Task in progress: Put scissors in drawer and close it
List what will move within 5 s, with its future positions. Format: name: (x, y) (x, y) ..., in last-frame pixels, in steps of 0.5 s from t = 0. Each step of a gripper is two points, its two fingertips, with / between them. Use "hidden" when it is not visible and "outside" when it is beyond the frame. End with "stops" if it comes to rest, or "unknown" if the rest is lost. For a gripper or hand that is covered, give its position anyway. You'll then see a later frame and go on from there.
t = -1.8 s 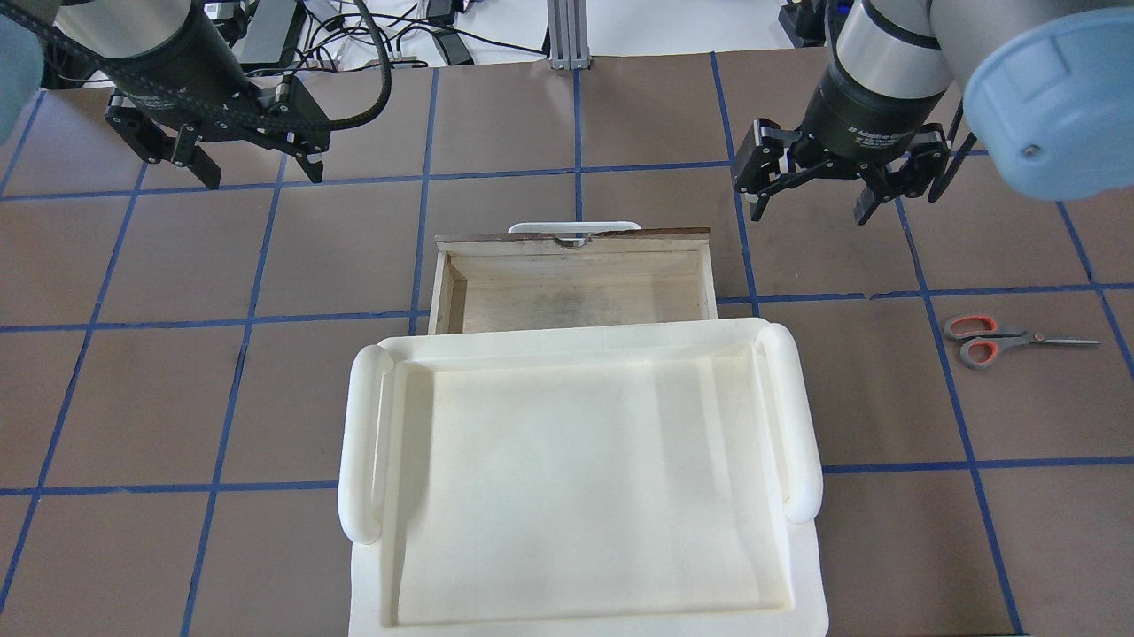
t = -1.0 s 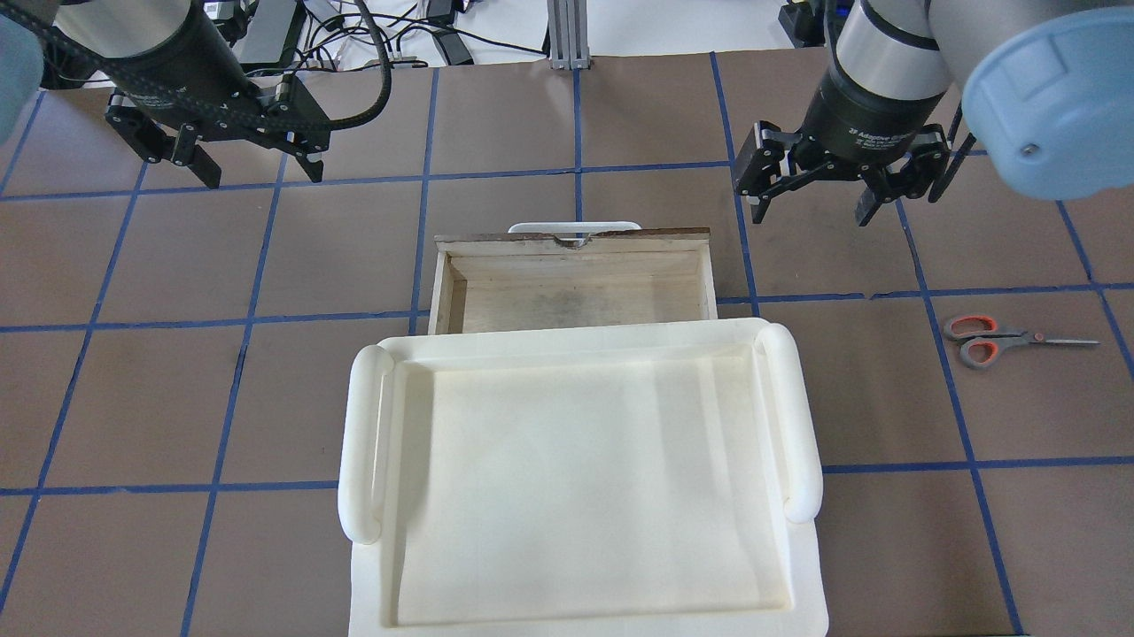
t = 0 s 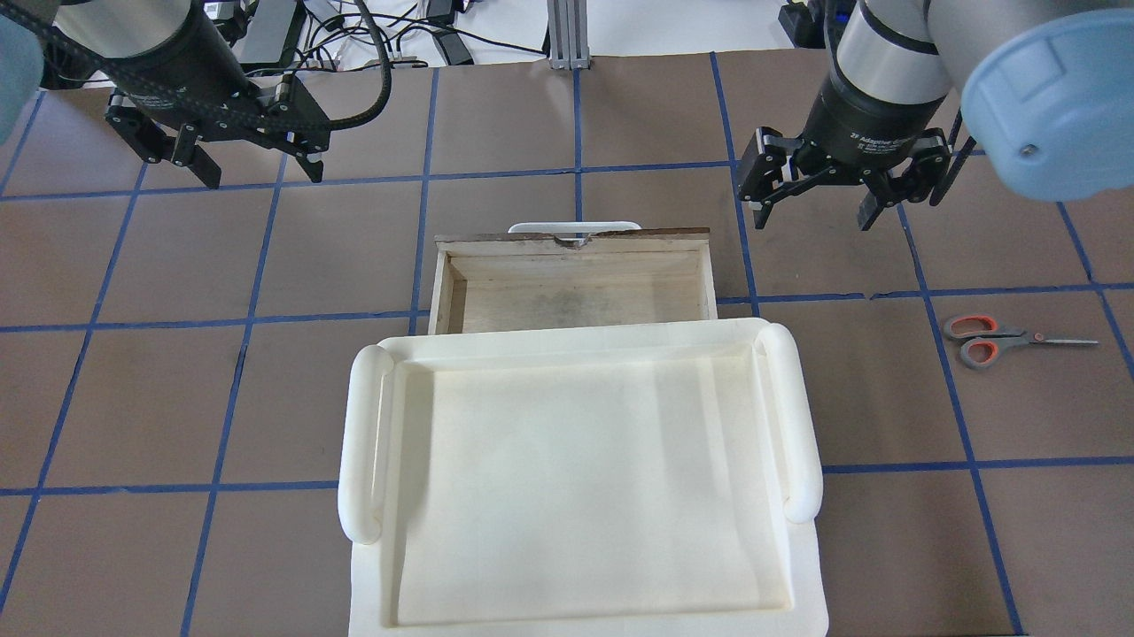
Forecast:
robot's right gripper: (764, 222)/(860, 223) (766, 225)/(861, 224) (786, 241)/(878, 233) (864, 286)/(938, 263) (956, 325)/(996, 281) (1019, 387)/(1032, 331) (1036, 392)/(1034, 331) (1045, 363)/(1033, 310) (1042, 357)/(1029, 312) (1035, 358)/(1022, 319) (1032, 351)/(1023, 325)

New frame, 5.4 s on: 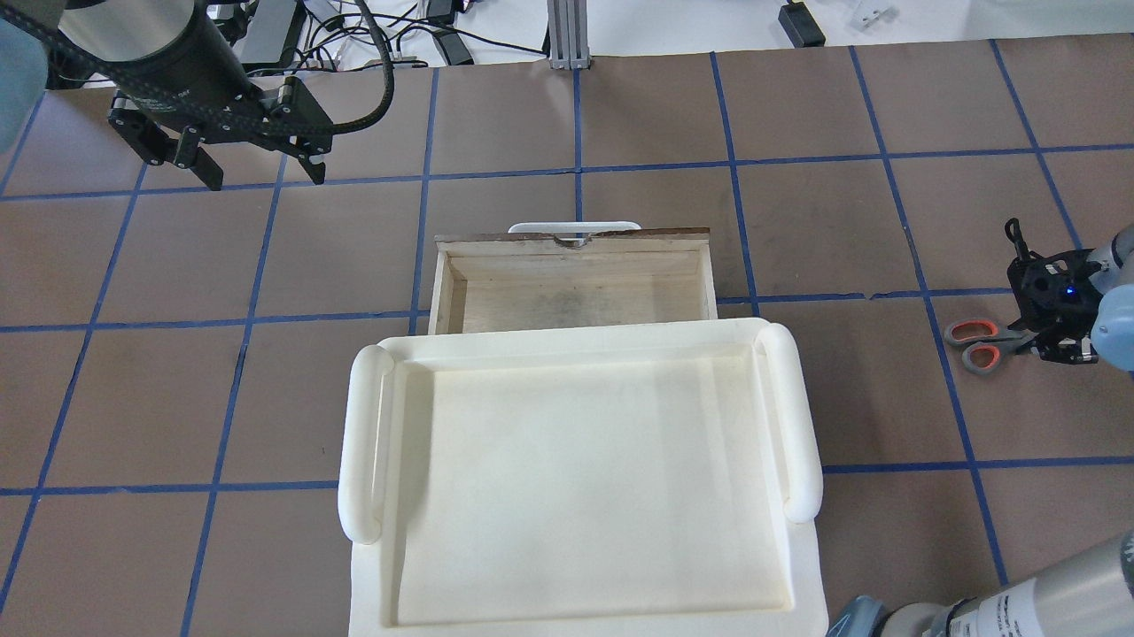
orange and gray scissors: (1015, 341) (1022, 327) (1000, 271) (933, 208) (785, 237) (635, 268) (560, 300) (550, 309) (552, 324) stops
robot's right gripper: (1033, 344)/(1025, 325) (1038, 320)/(1030, 301) (1029, 255)/(1019, 235) (955, 213)/(945, 193) (804, 228)/(797, 207) (653, 269)/(651, 247) (578, 309)/(577, 287) (568, 323)/(567, 301) (569, 327)/(568, 304) (570, 346)/(567, 278) (577, 334)/(576, 265)

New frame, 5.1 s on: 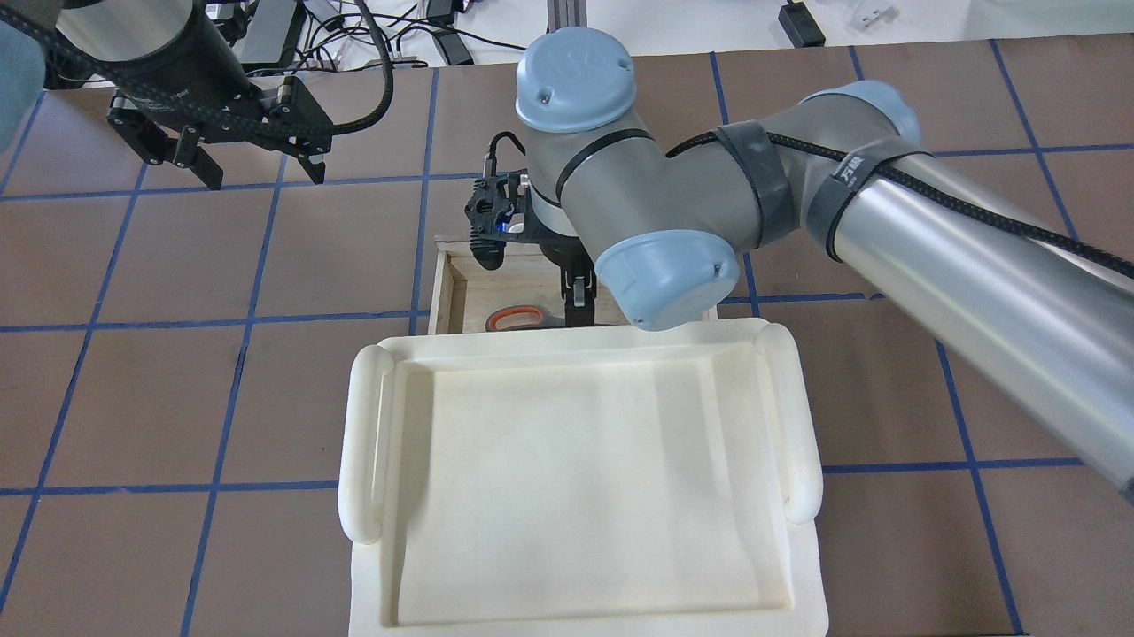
robot's right gripper: (582, 327)/(582, 258) (679, 261)/(694, 191) (770, 240)/(824, 184) (770, 230)/(862, 212) (757, 205)/(854, 201) (741, 172)/(834, 168) (752, 175)/(849, 170) (749, 153)/(846, 149) stops

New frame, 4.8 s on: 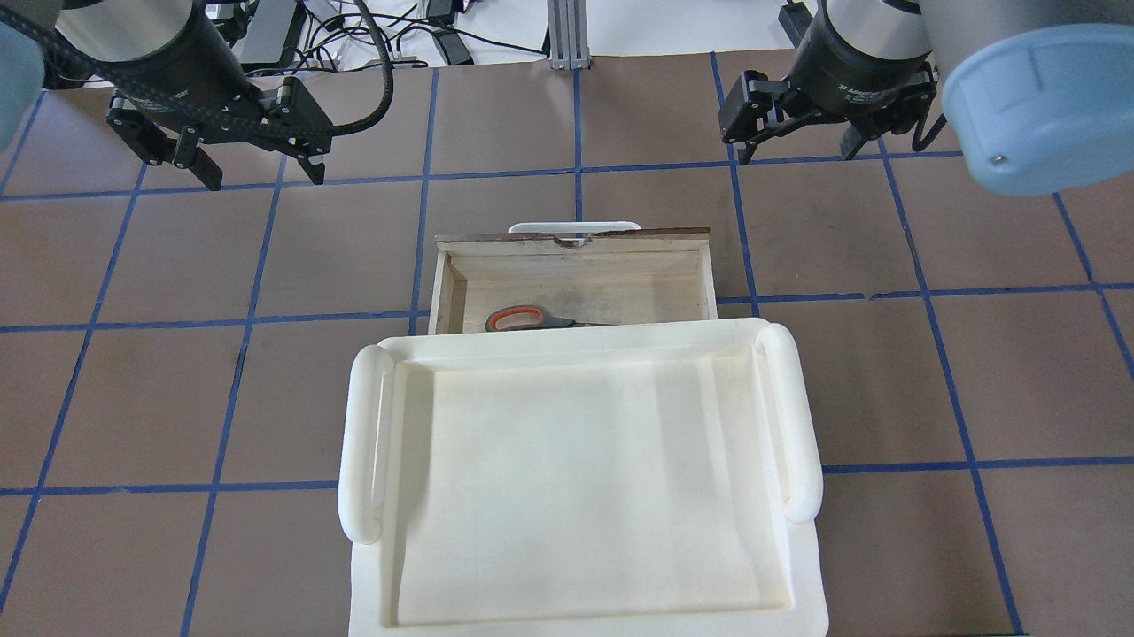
robot's left gripper: (225, 187)/(319, 178) (225, 187)/(319, 179) (227, 188)/(320, 179) (253, 157)/(341, 147) (325, 109)/(403, 101) (415, 137)/(484, 133) (478, 177)/(542, 176) (497, 214)/(560, 213) (493, 227)/(556, 227) (492, 237)/(556, 236) (489, 243)/(554, 243)

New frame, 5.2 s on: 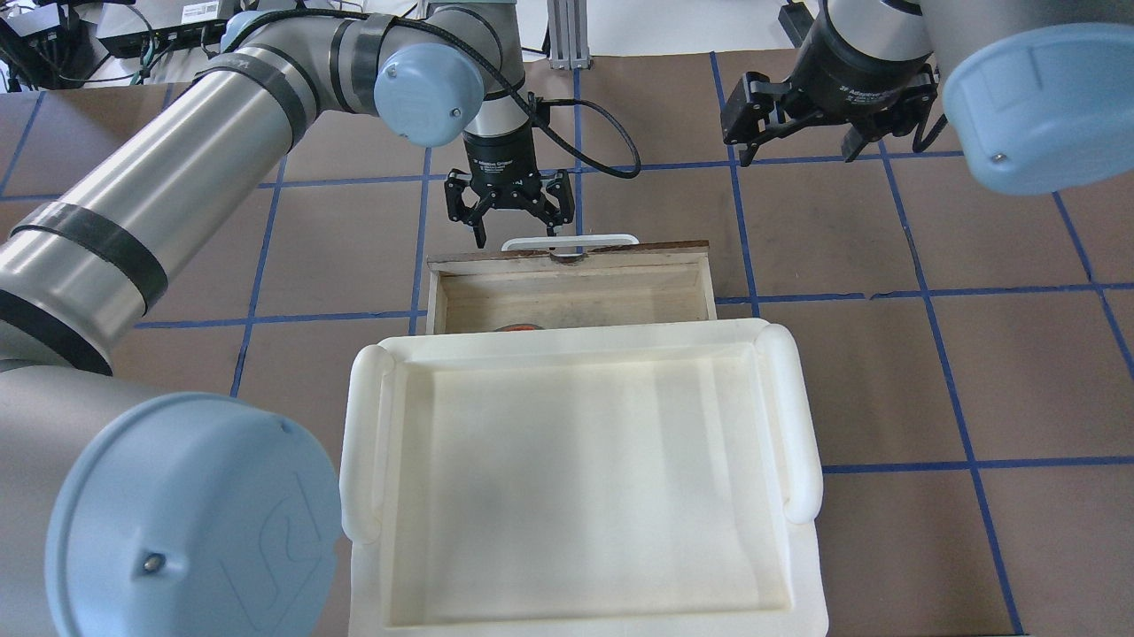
wooden drawer with white handle: (571, 311) (569, 319) (568, 329) (565, 344) (567, 368) (569, 391) hidden hidden hidden hidden hidden
robot's left gripper: (488, 246)/(554, 245) (486, 251)/(553, 251) (482, 258)/(549, 258) (476, 273)/(545, 274) (469, 291)/(540, 293) (463, 320)/(535, 321) (457, 341)/(530, 342) (458, 334)/(531, 334) (414, 271)/(489, 266) (301, 187)/(384, 181) (247, 165)/(343, 159)
robot's right gripper: (748, 157)/(843, 153) (748, 156)/(844, 152) (748, 159)/(843, 155) (749, 159)/(844, 155) (749, 159)/(844, 155) (749, 160)/(844, 156) (748, 161)/(844, 157) (748, 161)/(843, 157) (748, 162)/(843, 158) (748, 172)/(843, 168) (749, 182)/(843, 178)

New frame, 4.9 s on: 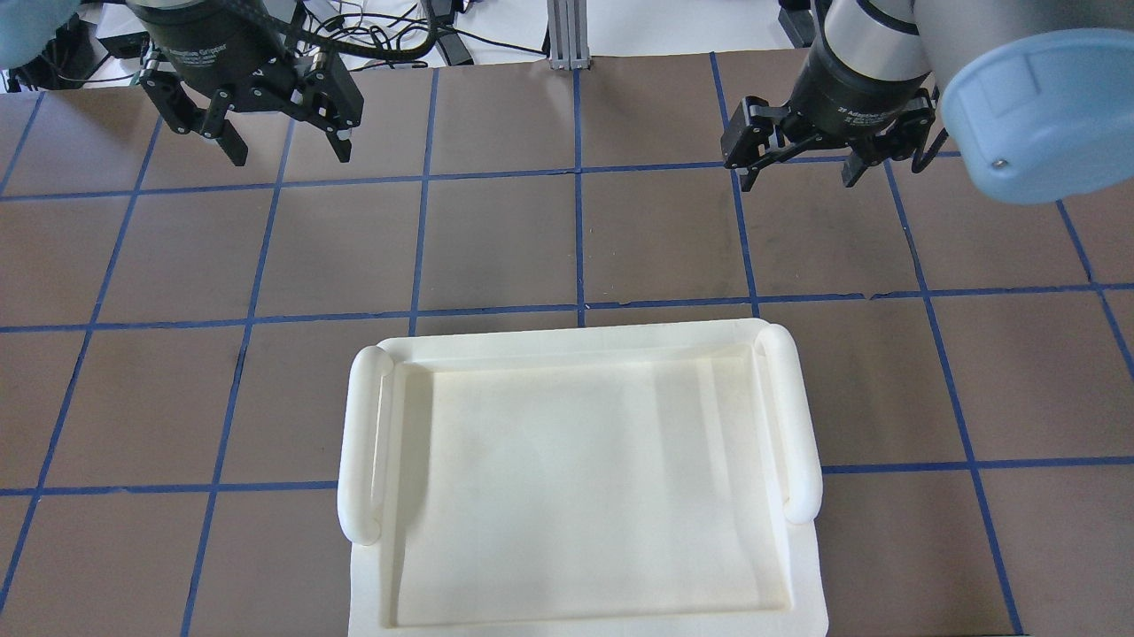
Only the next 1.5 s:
robot's left gripper: (249, 164)/(345, 157) (254, 187)/(349, 179) (254, 200)/(350, 191) (251, 200)/(347, 194)
robot's right gripper: (749, 182)/(844, 178) (746, 174)/(841, 172) (747, 153)/(842, 150) (750, 149)/(846, 144)

